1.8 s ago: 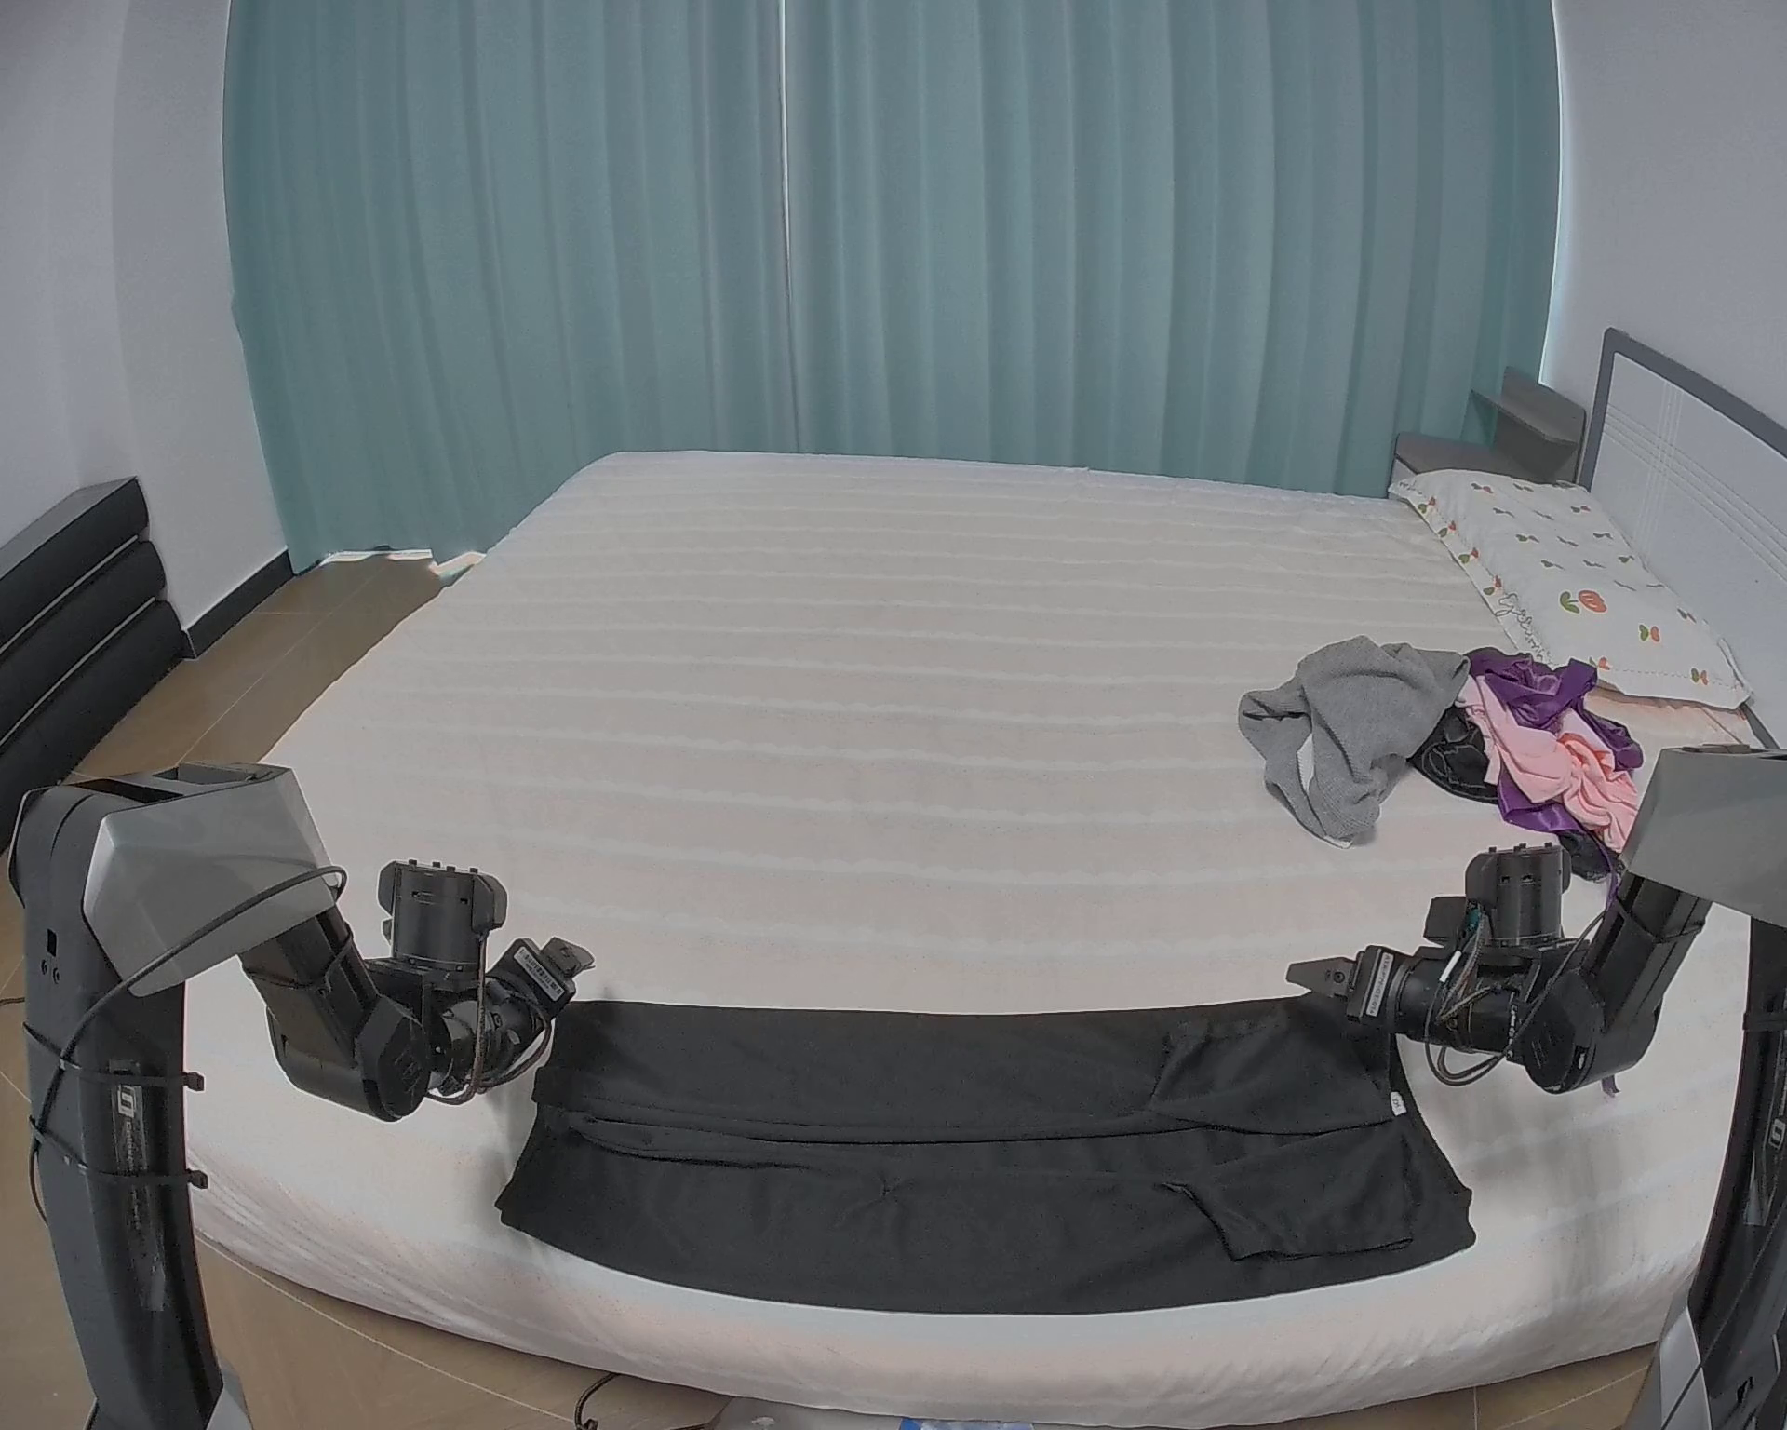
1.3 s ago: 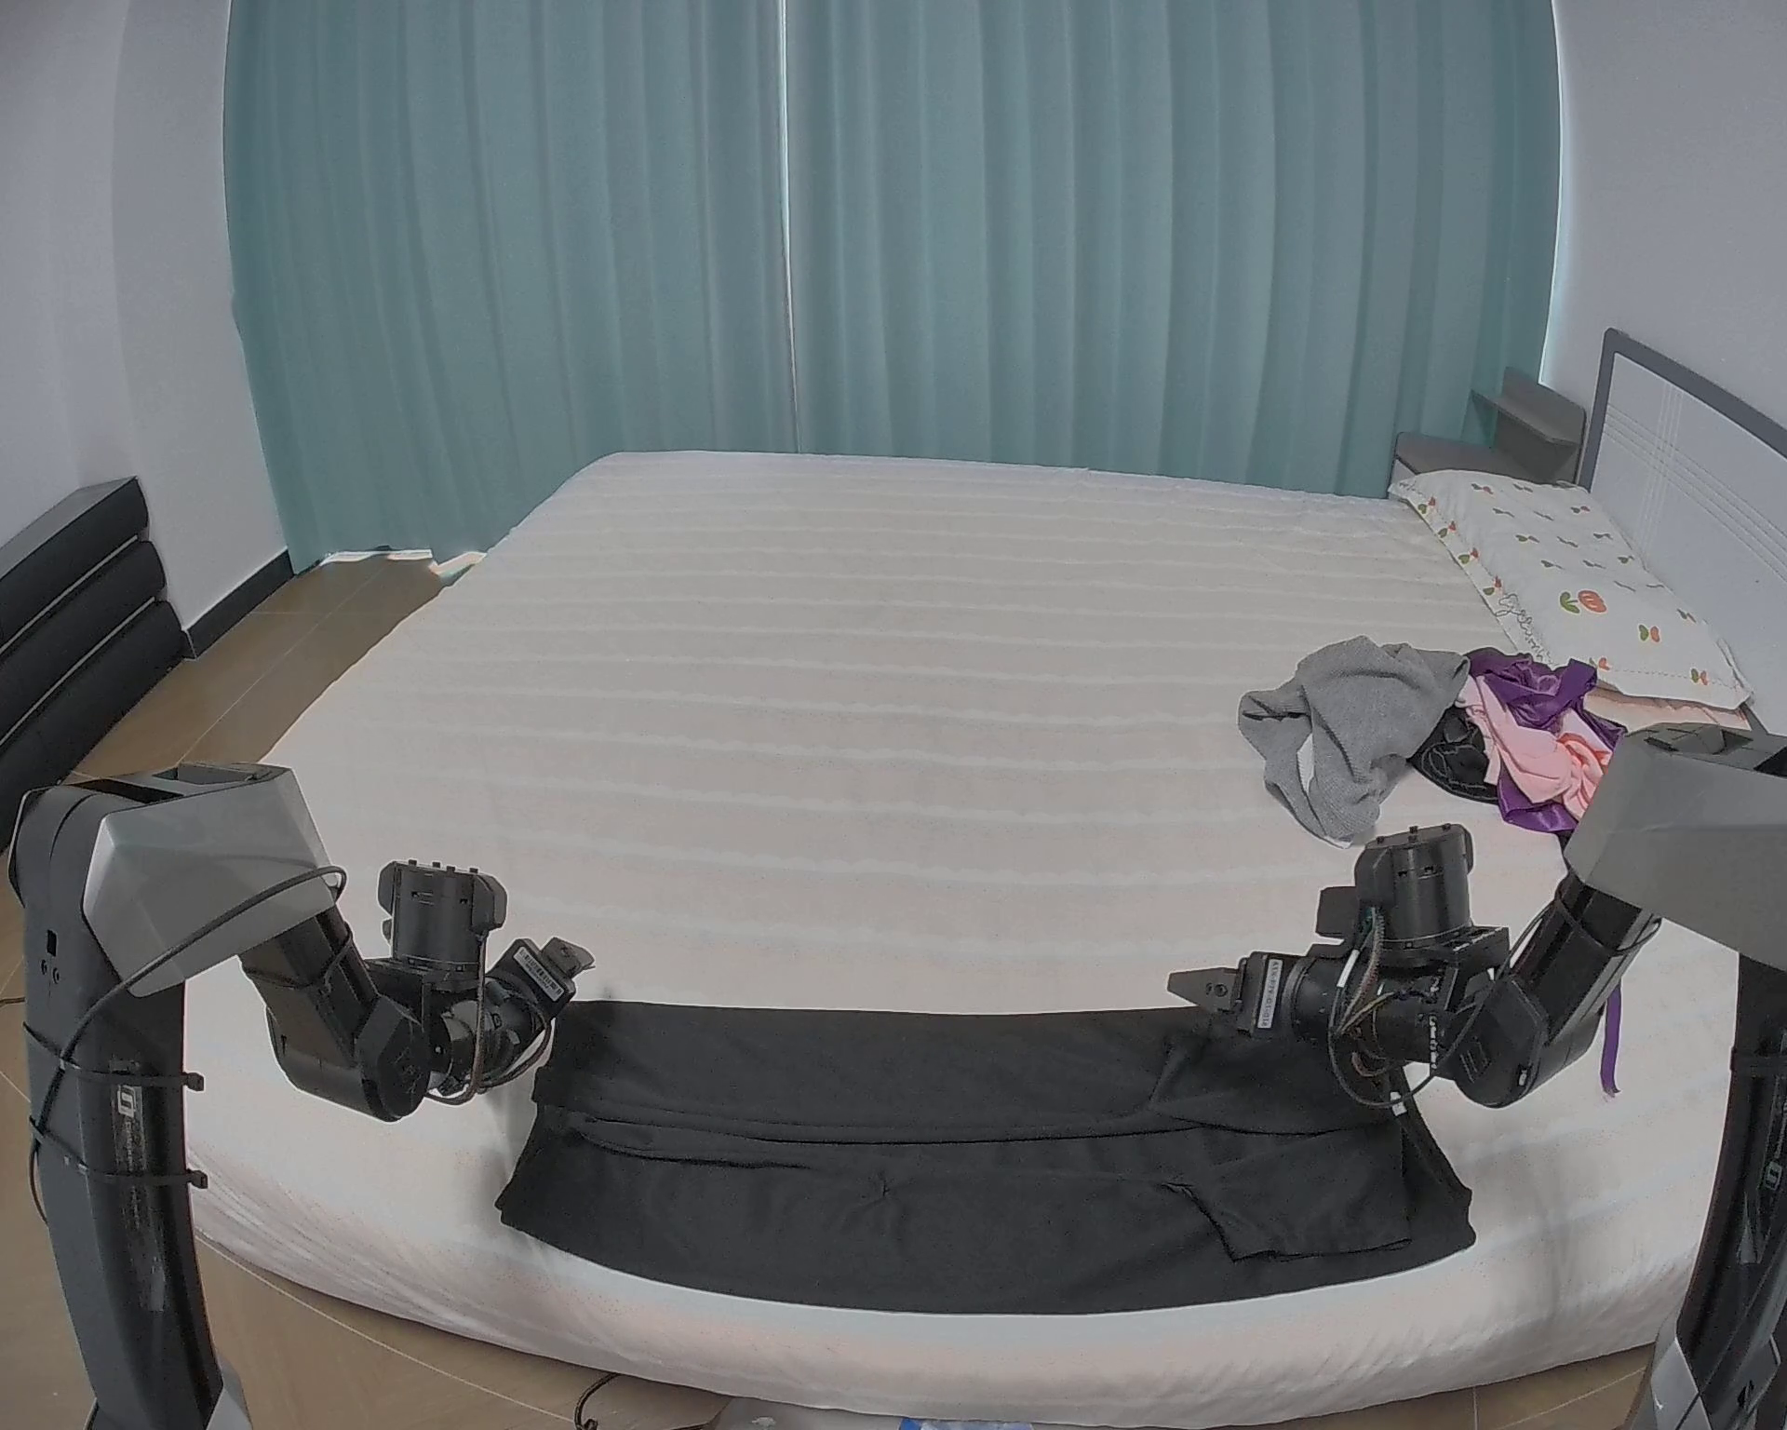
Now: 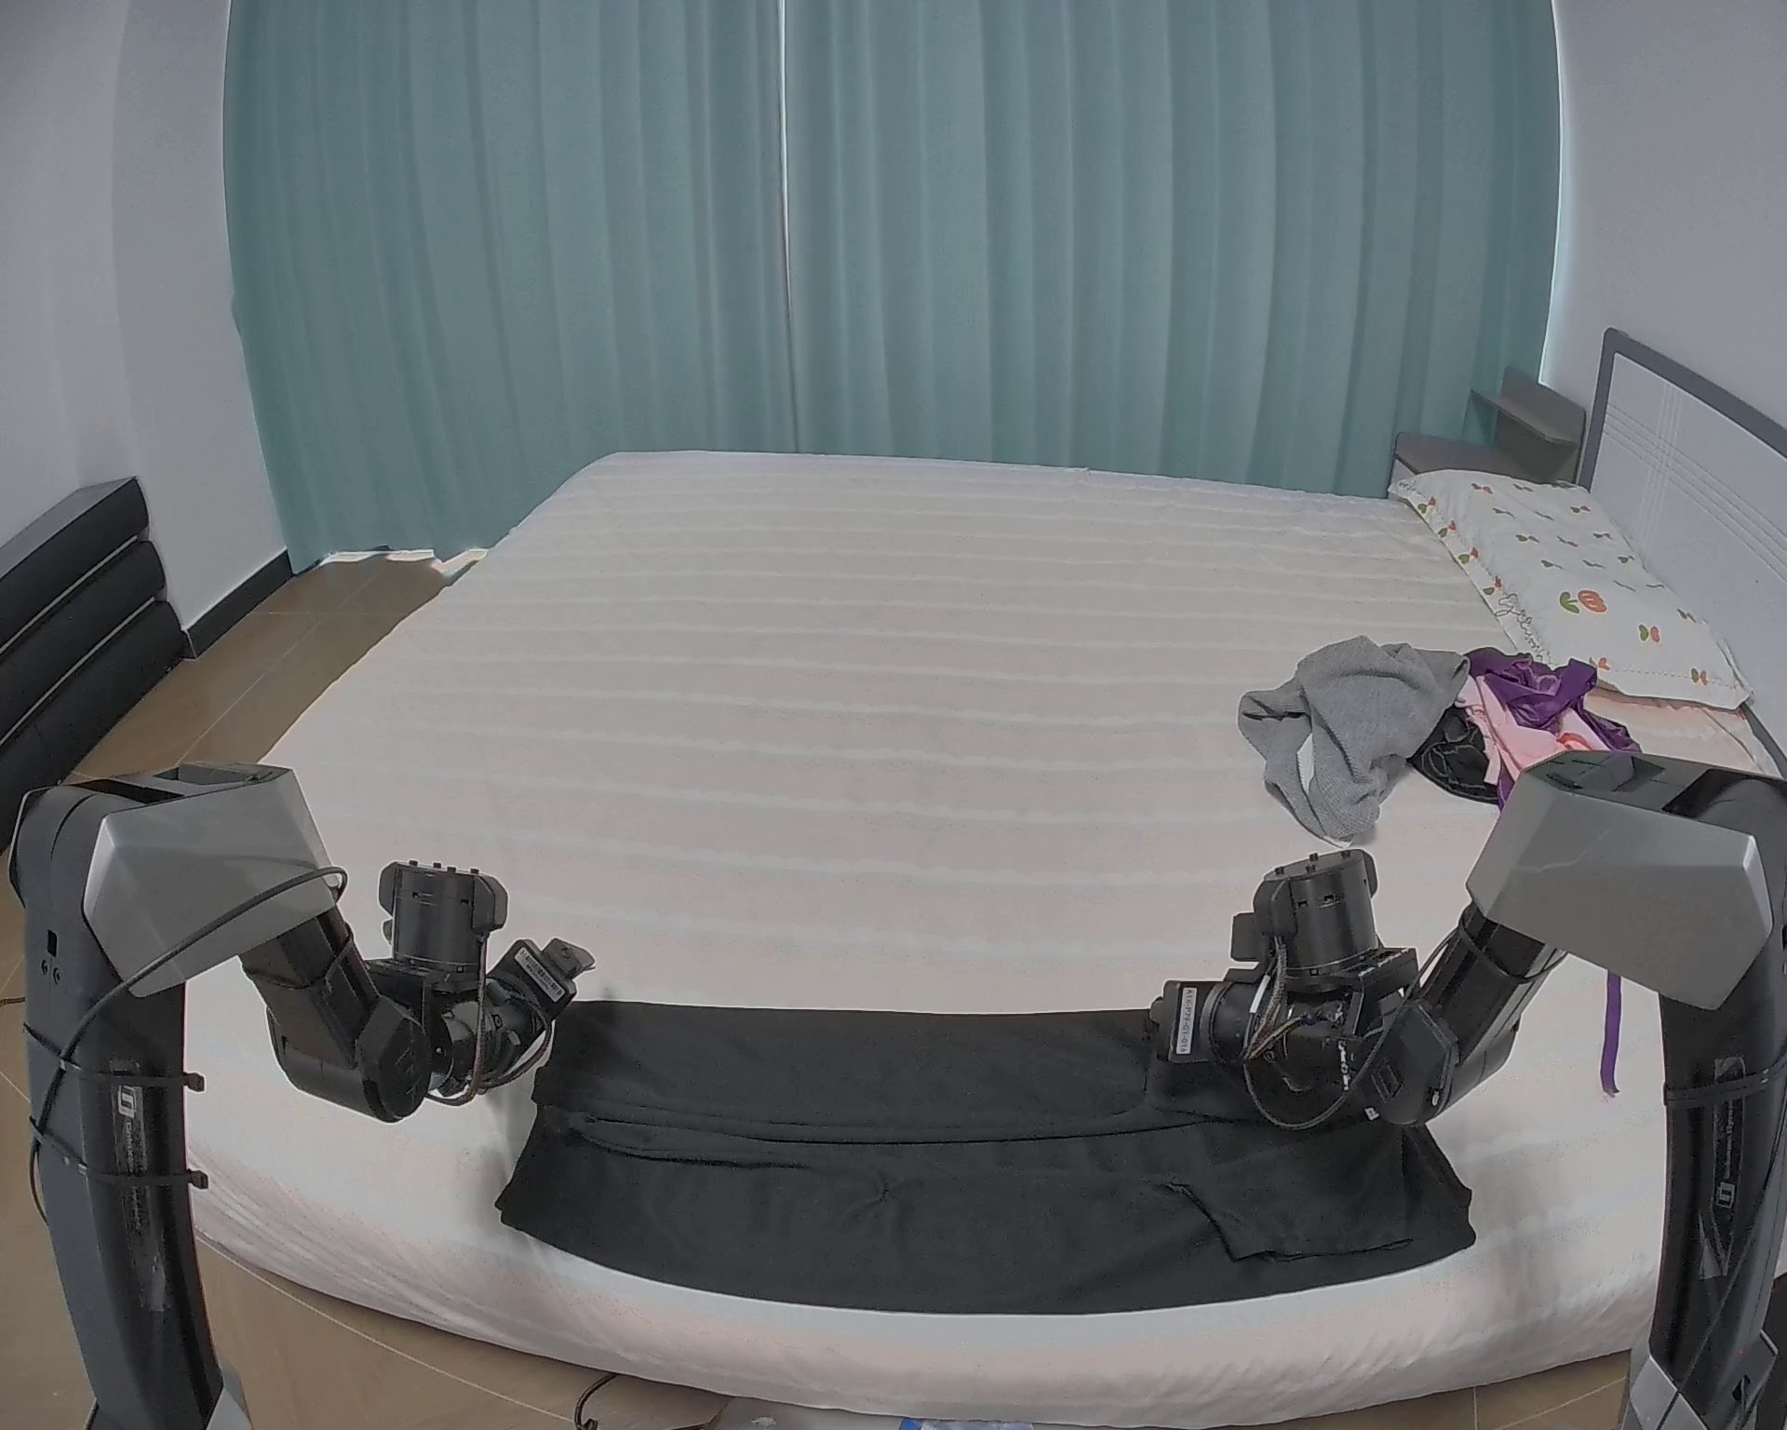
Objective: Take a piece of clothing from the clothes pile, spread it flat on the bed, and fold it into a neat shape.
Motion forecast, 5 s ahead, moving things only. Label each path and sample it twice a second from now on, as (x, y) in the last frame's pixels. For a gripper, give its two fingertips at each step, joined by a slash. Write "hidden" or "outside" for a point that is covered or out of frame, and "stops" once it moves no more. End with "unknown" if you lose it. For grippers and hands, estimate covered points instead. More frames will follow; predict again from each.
black garment: (988, 1151) (988, 1151) (988, 1151) (988, 1151) (988, 1151) (988, 1151) (988, 1142) (987, 1117) (986, 1087) stops
robot's left gripper: (511, 1045)/(583, 964) (511, 1045)/(583, 964) (511, 1048)/(583, 967) (511, 1049)/(584, 968) (512, 1049)/(584, 968) (503, 1043)/(575, 961) (474, 1090)/(548, 1004) (488, 1146)/(565, 1063) (526, 1137)/(585, 1087) (519, 1148)/(525, 1143) (484, 1162)/(549, 1109)
robot's right gripper: (1157, 1011)/(1164, 1011) (1151, 974)/(1253, 987) (1246, 967)/(1331, 996) (1285, 1002)/(1298, 1007) (1313, 994)/(1317, 996) (1284, 971)/(1361, 1010) (1326, 986)/(1396, 1038) (1332, 1010)/(1402, 1064) (1328, 1018)/(1395, 1075) (1325, 1029)/(1393, 1085) (1323, 1041)/(1392, 1095)

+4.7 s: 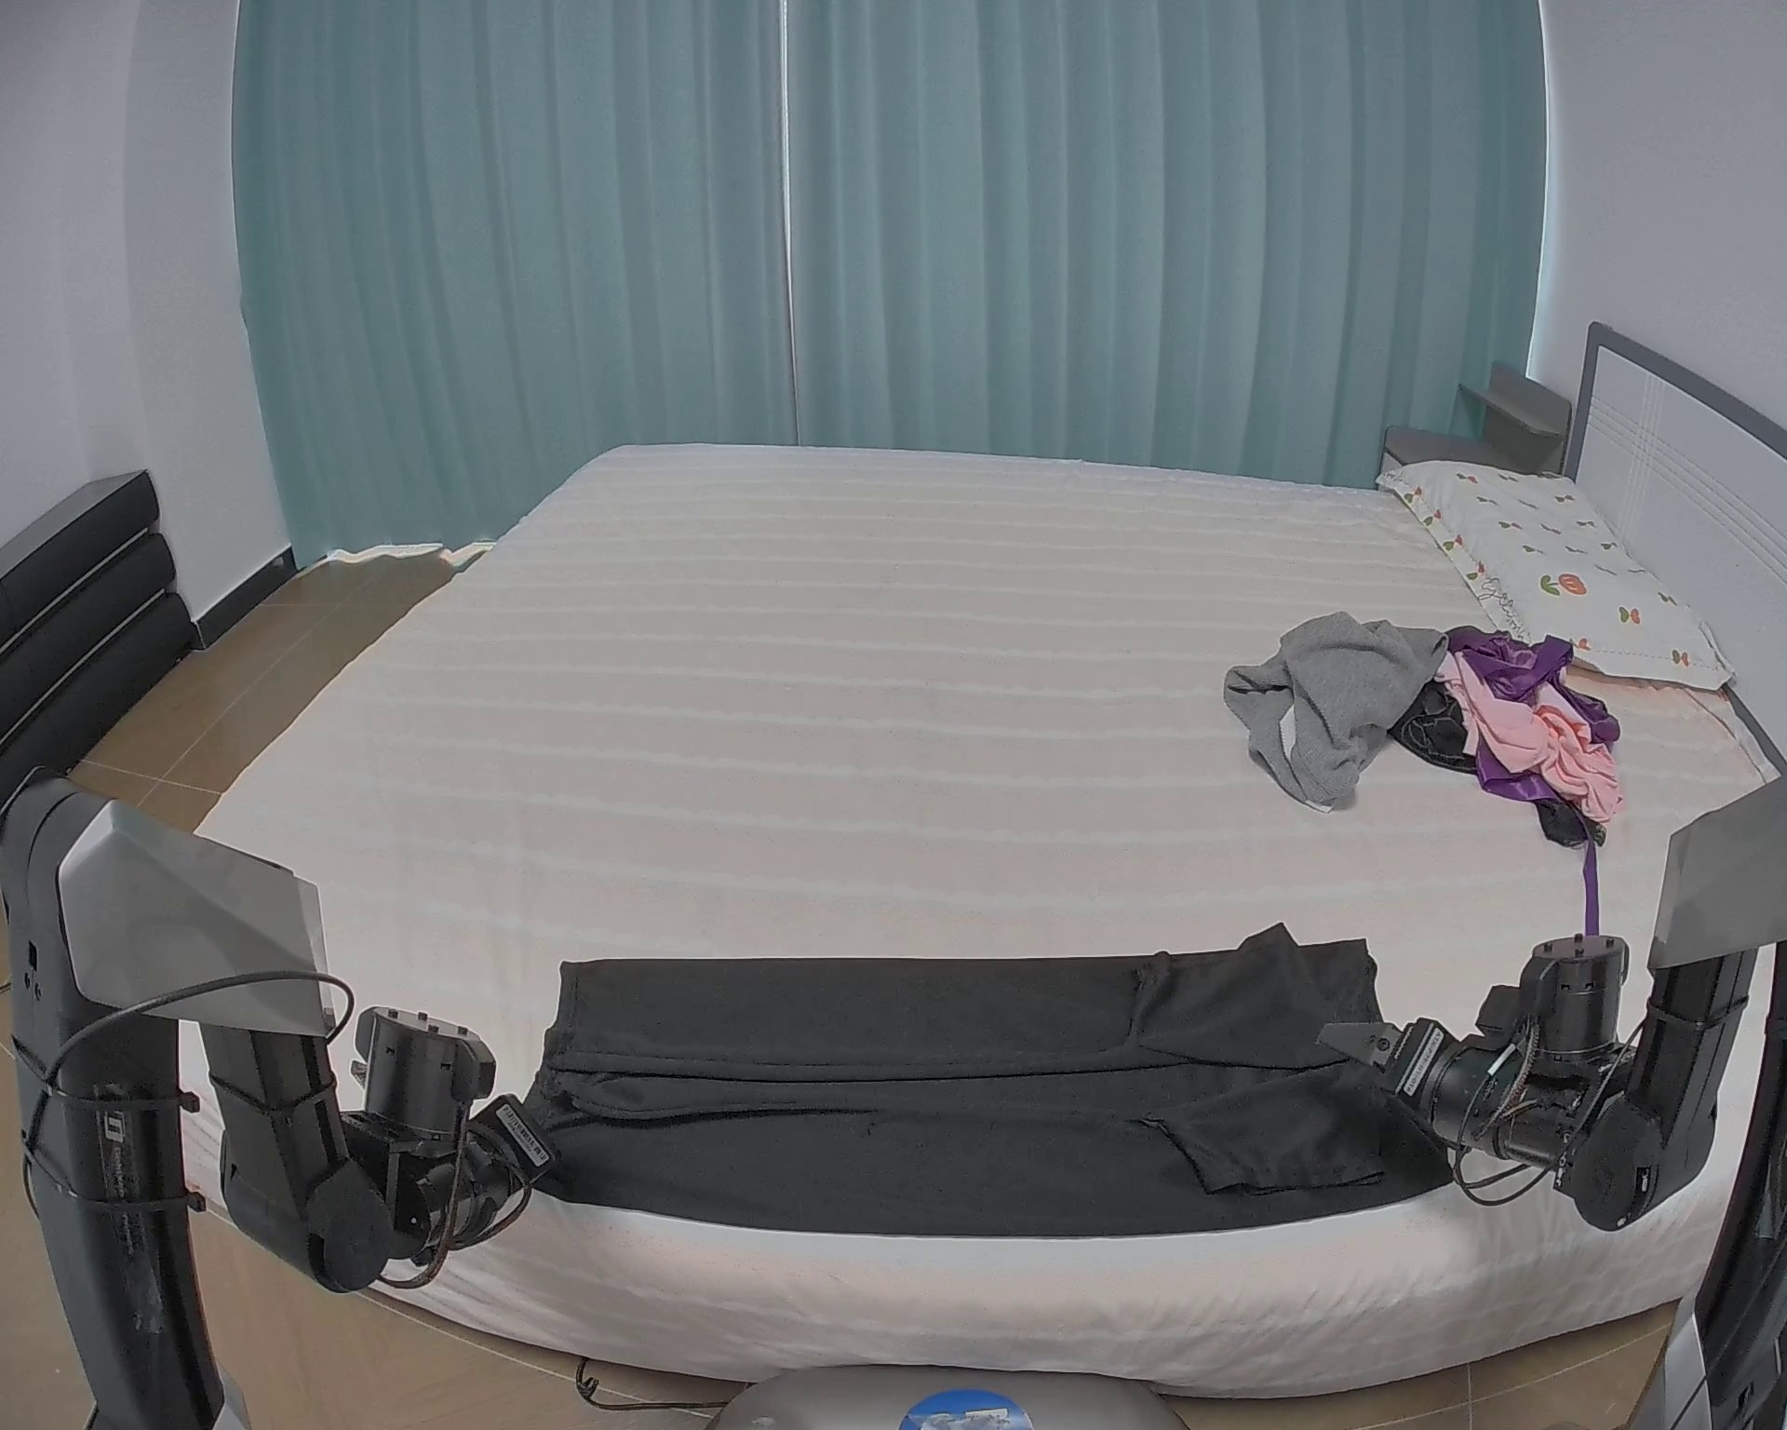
robot's left gripper: (515, 1153)/(521, 1148) (454, 1127)/(536, 1050) (534, 1053)/(623, 973) (623, 1087)/(726, 1020) (545, 1068)/(635, 993) (544, 1024)/(549, 1019) (525, 1031)/(530, 1026) (538, 1034)/(542, 1029) (542, 1046)/(553, 1033) (499, 1048)/(572, 961) (526, 1038)/(624, 993)
robot's right gripper: (1325, 1037)/(1394, 1092) (1322, 1039)/(1392, 1094) (1323, 1037)/(1392, 1092) (1322, 1040)/(1391, 1095) (1321, 1043)/(1390, 1098) (1322, 1048)/(1391, 1103) (1323, 1054)/(1392, 1108) (1341, 1094)/(1367, 1111) (1373, 1114)/(1379, 1118) (1347, 1077)/(1422, 1122) (1338, 1084)/(1414, 1128)

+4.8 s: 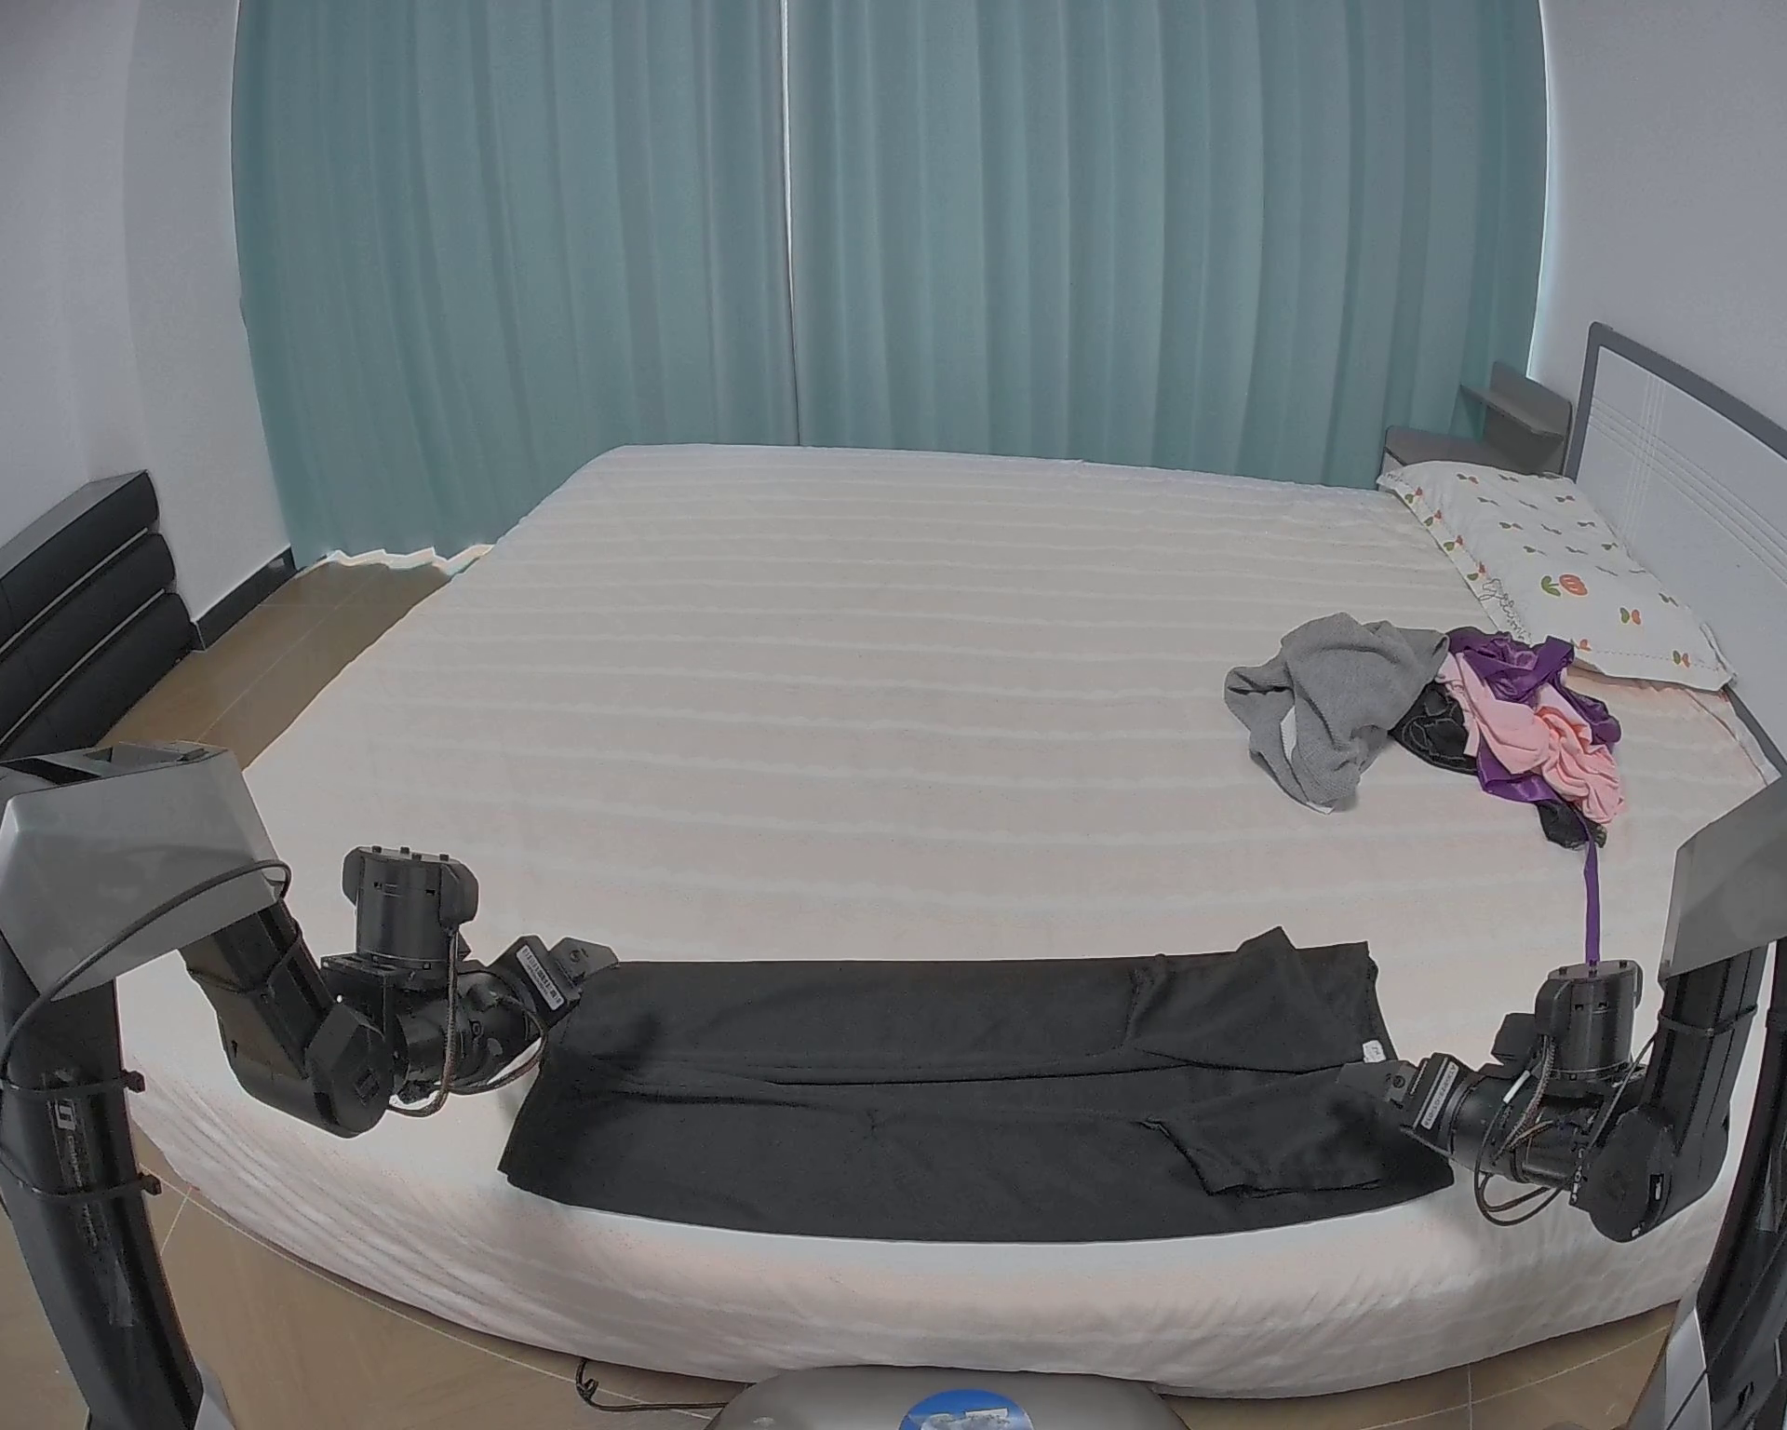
black garment: (980, 1092) (980, 1092) (980, 1092) (980, 1092) (980, 1092) (980, 1080) (980, 1061) (970, 1056) (935, 1062) (874, 1068) (805, 1074)
robot's left gripper: (522, 1035)/(606, 962) (540, 1053)/(639, 1012) (543, 1068)/(648, 1036) (539, 1074)/(646, 1046) (583, 1054)/(591, 1051) (579, 1046)/(588, 1044) (585, 1021)/(594, 1017) (603, 999)/(611, 996) (621, 980)/(630, 976) (703, 966)/(714, 962) (798, 931)/(809, 928)

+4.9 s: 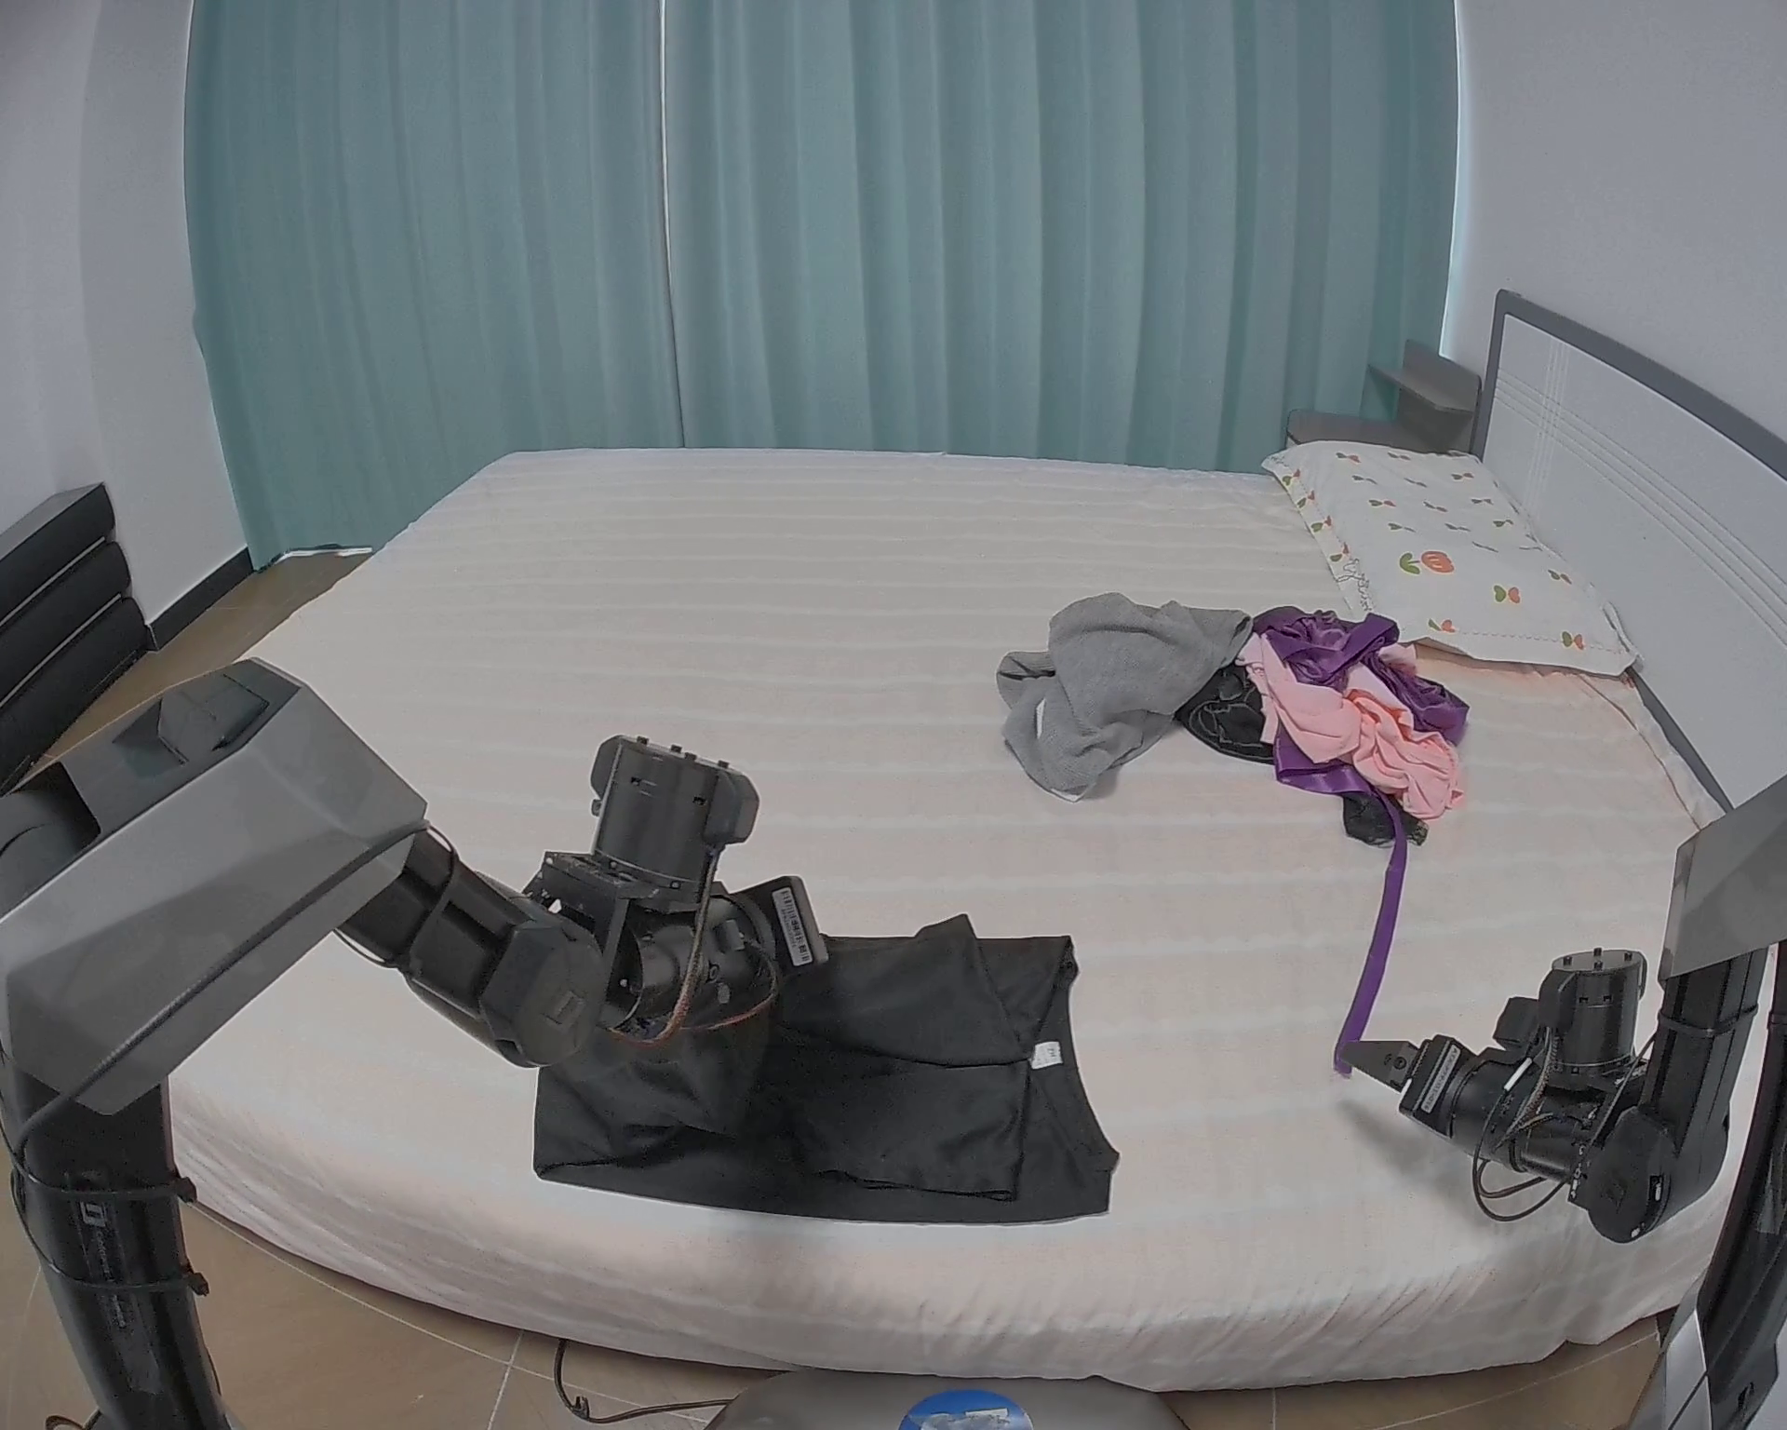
black garment: (818, 1072) (751, 1080) (742, 1090) (743, 1092) (743, 1092) (819, 1090) (933, 1091) (1007, 1094) stops
robot's left gripper: (778, 940)/(789, 937) (842, 932)/(853, 929) (852, 985)/(947, 959) (786, 1015)/(912, 948) (698, 1071)/(788, 967) (640, 1058)/(712, 944) (633, 1080)/(704, 969) (635, 1090)/(710, 985) stops
robot's right gripper: (1347, 1052)/(1420, 1100) (1344, 1060)/(1418, 1108) (1341, 1065)/(1415, 1112) (1334, 1071)/(1409, 1117) (1300, 1073)/(1386, 1110) (1176, 1060)/(1283, 1082) (1106, 1073)/(1229, 1083) (1124, 1110)/(1251, 1103) (1216, 1148)/(1341, 1131) (1250, 1138)/(1364, 1136) (1224, 1141)/(1288, 1144)

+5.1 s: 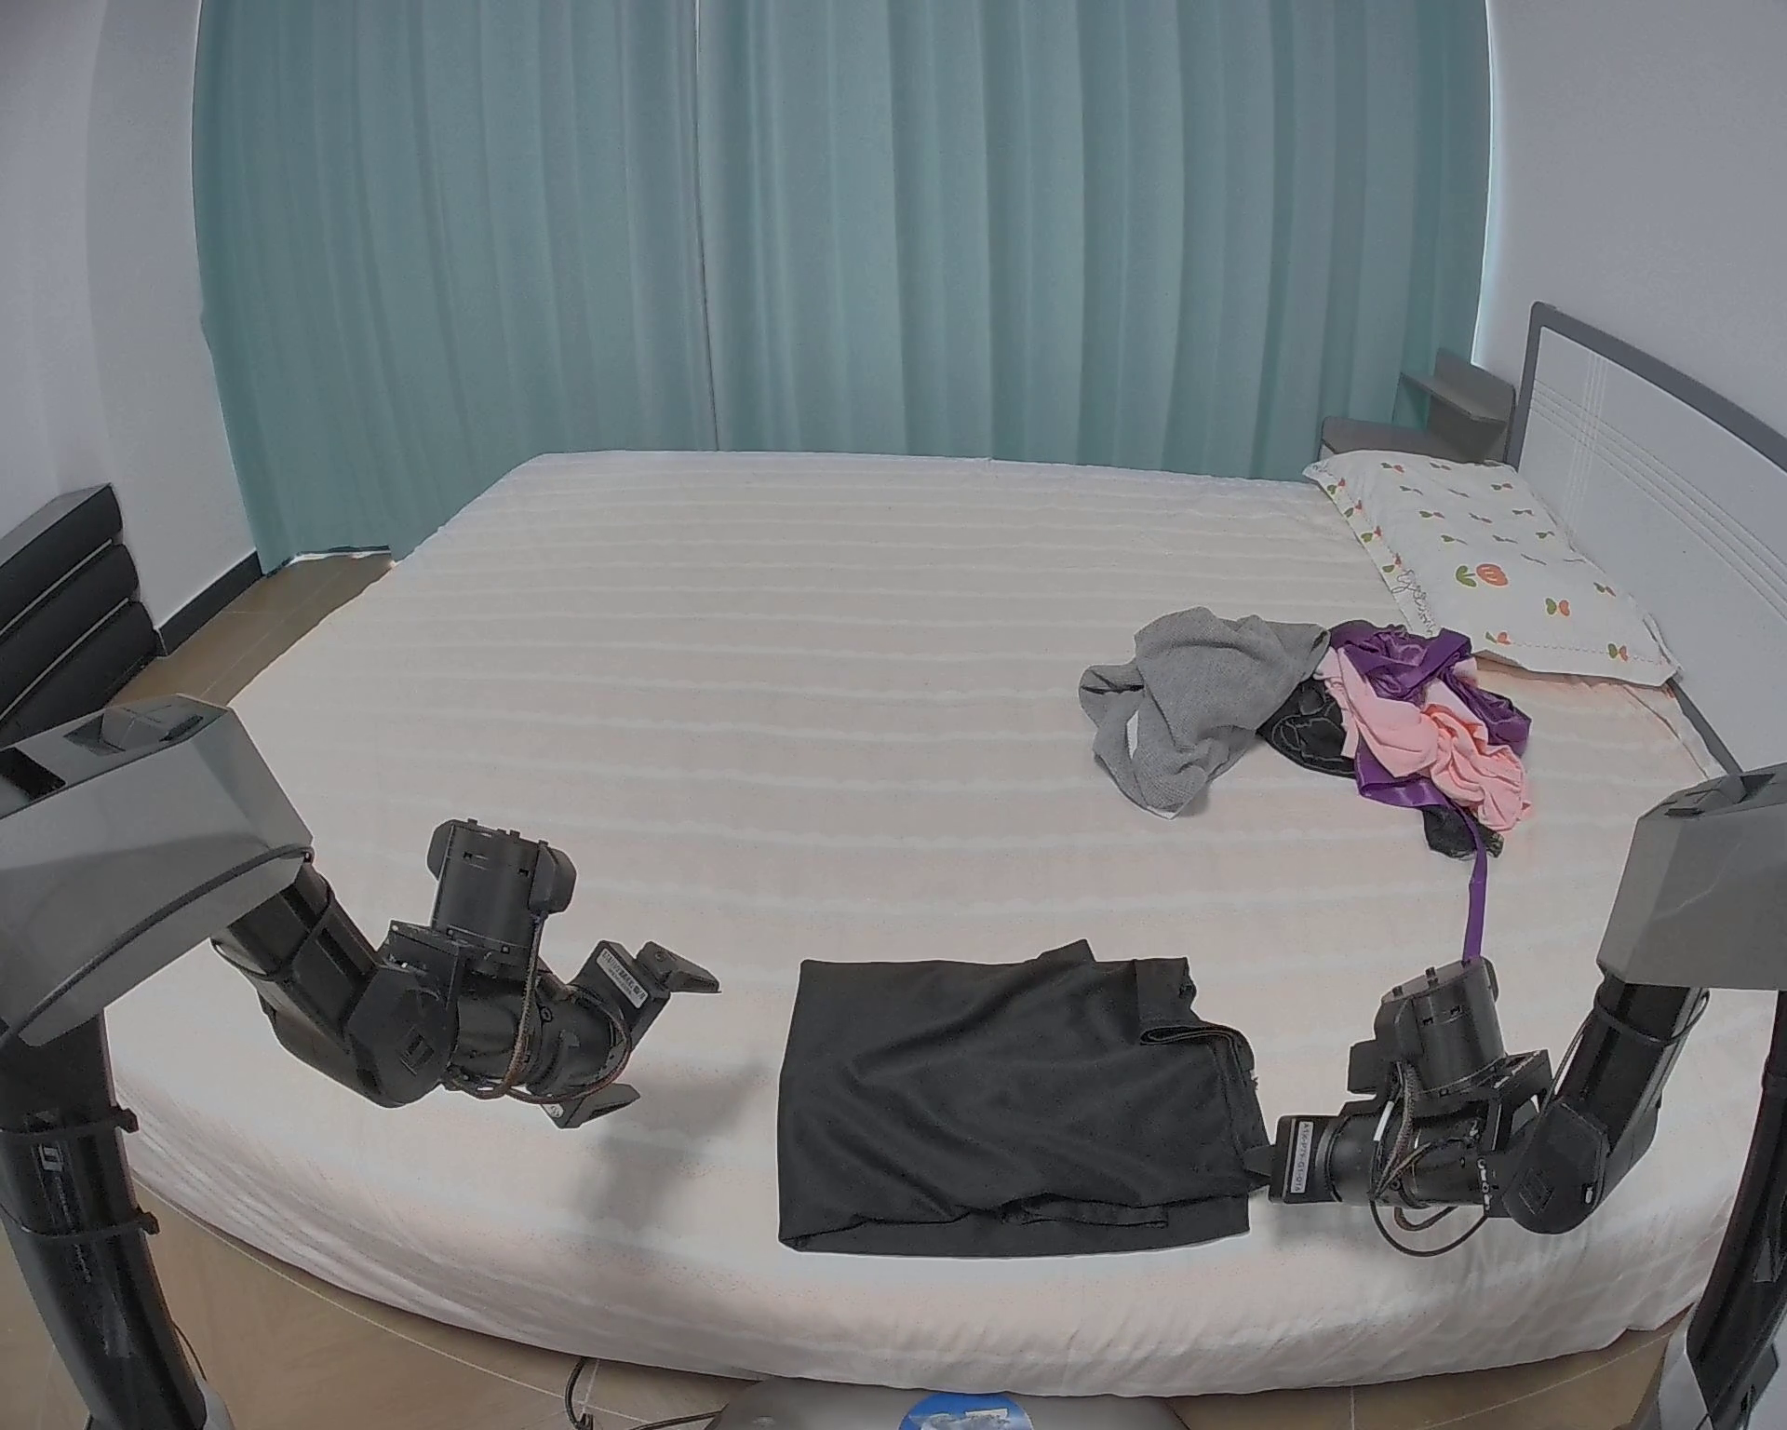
robot's left gripper: (636, 1092)/(712, 988) (637, 1094)/(713, 990) (637, 1095)/(713, 991) (635, 1097)/(714, 996) (634, 1099)/(714, 998) (634, 1099)/(714, 998) (636, 1096)/(716, 996) (674, 1034)/(761, 943) (760, 980)/(856, 907) (814, 975)/(852, 949) (802, 961)/(808, 957)
robot's right gripper: (1253, 1156)/(1275, 1157) (1298, 1170)/(1304, 1170) (1203, 1074)/(1308, 1097) (1089, 1037)/(1195, 1071) (1093, 969)/(1195, 1007) (1174, 916)/(1264, 956) (1181, 949)/(1233, 971) (1241, 939)/(1246, 941) (1239, 939)/(1244, 942) (1229, 938)/(1234, 941) (1241, 927)/(1246, 929)

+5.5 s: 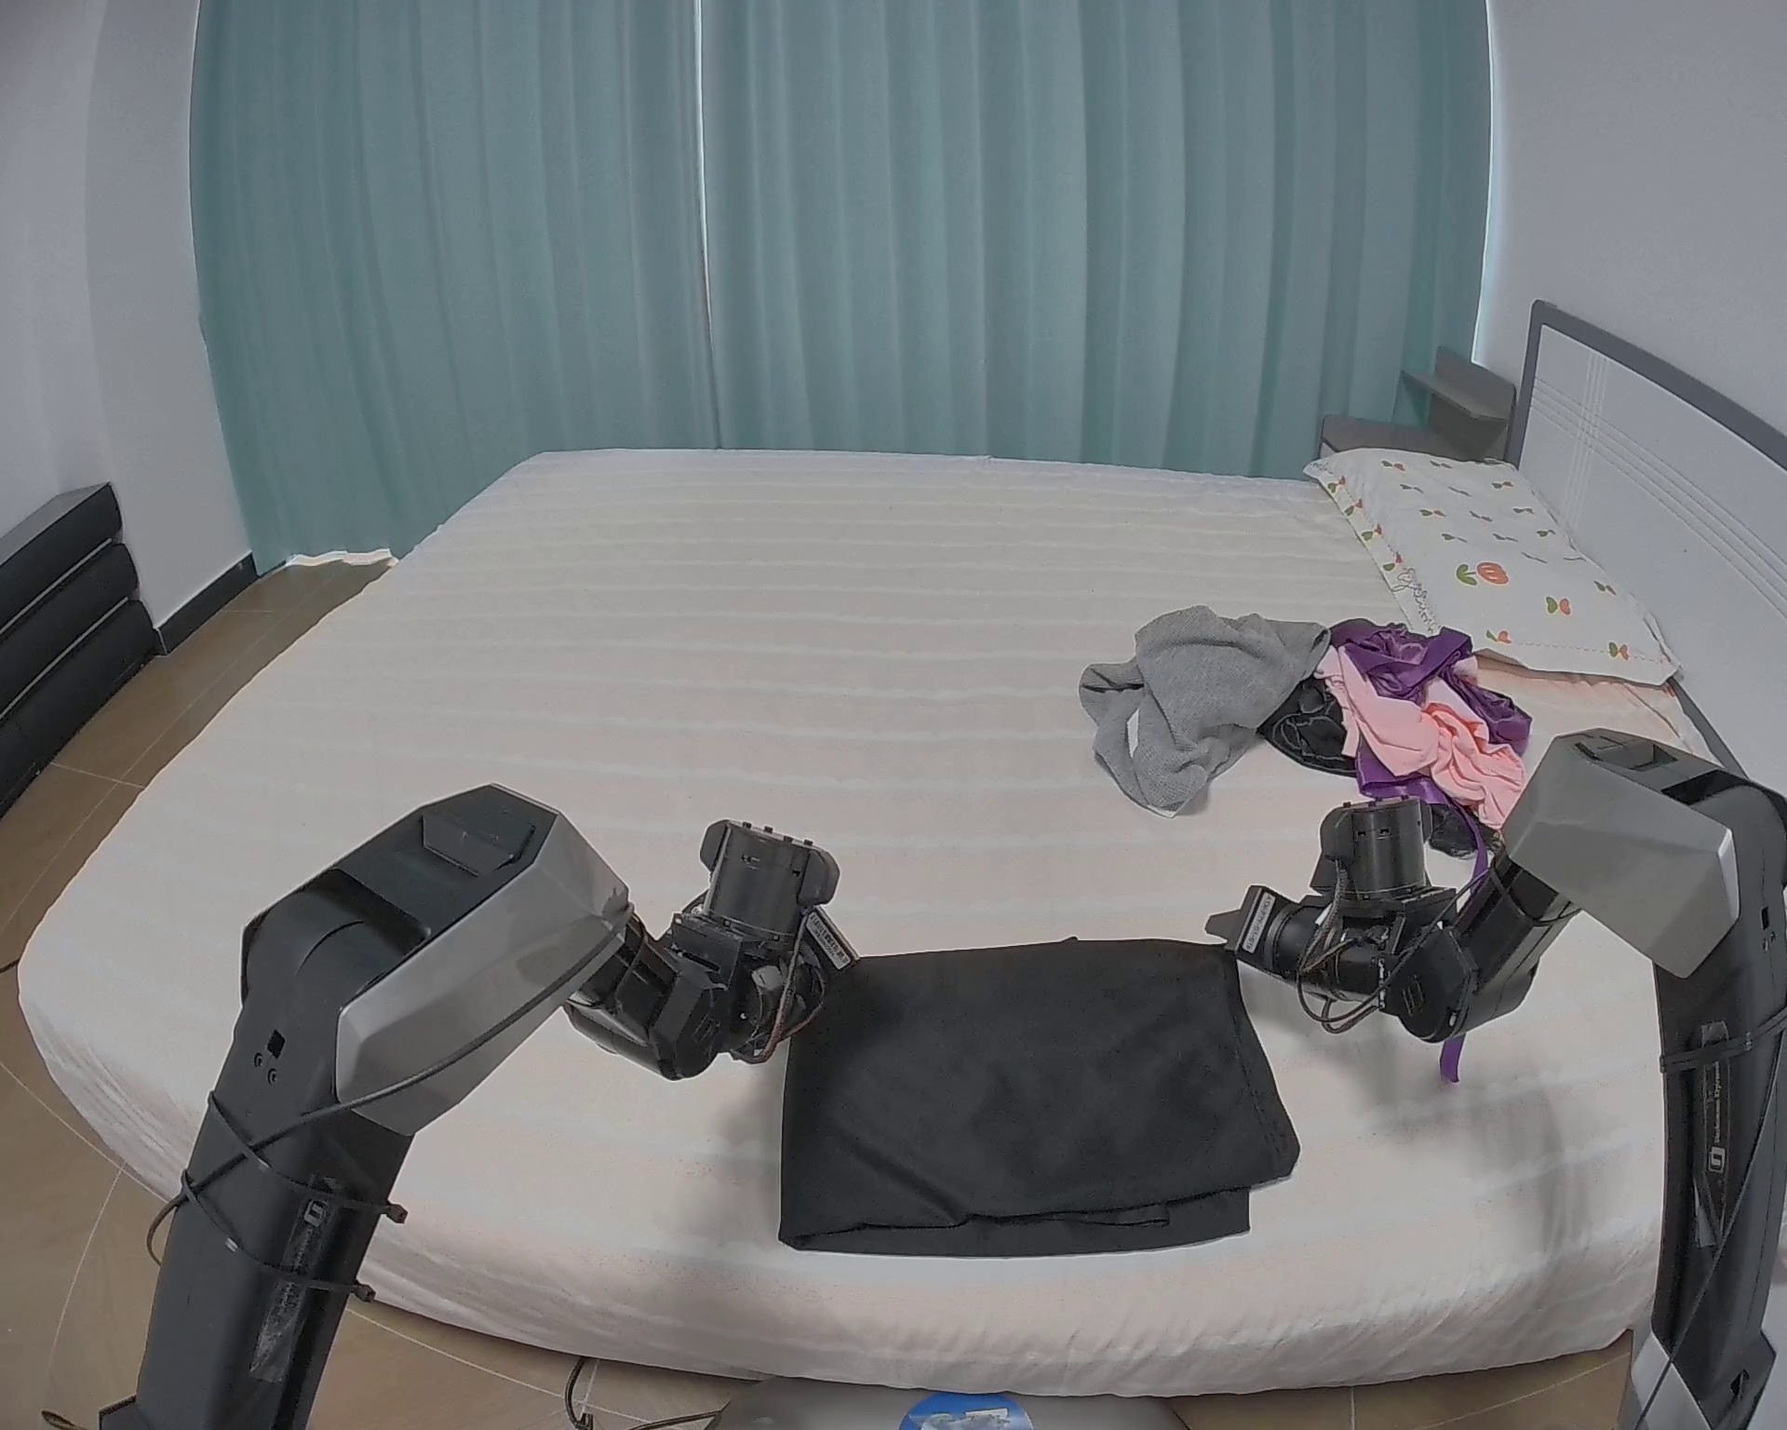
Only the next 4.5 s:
robot's left gripper: (789, 974)/(814, 955) (733, 1000)/(820, 919) (699, 1050)/(775, 951) (685, 1046)/(761, 946) (686, 1048)/(764, 949) (687, 1056)/(768, 960) (686, 1062)/(768, 965) (690, 1076)/(775, 982) (698, 1080)/(786, 989) (727, 1066)/(832, 1007)
robot's right gripper: (1215, 927)/(1253, 946) (1223, 995)/(1307, 1037) (1237, 1082)/(1317, 1124) (1273, 1136)/(1278, 1138) (1287, 1145)/(1292, 1147) (1273, 1131)/(1311, 1146) (1276, 1104)/(1356, 1142) stops

